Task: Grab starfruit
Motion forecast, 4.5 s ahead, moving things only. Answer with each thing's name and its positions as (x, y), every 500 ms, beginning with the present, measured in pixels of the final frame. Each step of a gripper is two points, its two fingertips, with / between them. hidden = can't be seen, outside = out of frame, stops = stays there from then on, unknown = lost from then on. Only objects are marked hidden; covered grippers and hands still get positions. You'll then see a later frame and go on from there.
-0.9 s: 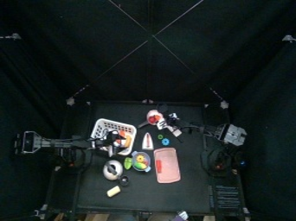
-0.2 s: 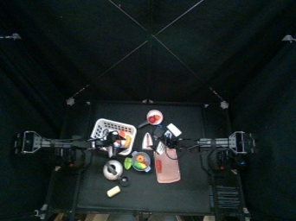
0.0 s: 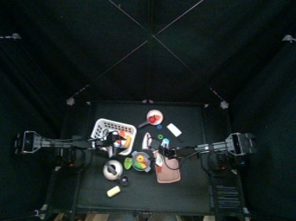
left gripper: (126, 139)/(126, 148) (126, 147)/(124, 157) (126, 150)/(124, 163) (129, 148)/(125, 161) (132, 154)/(129, 166) (130, 159)/(132, 170) (127, 161)/(133, 170) (127, 161)/(133, 170) (126, 161)/(132, 169) (126, 161)/(131, 168)
right gripper: (156, 146)/(154, 160) (152, 149)/(152, 162) (156, 143)/(154, 156) (164, 133)/(161, 145) (168, 132)/(164, 144) stops

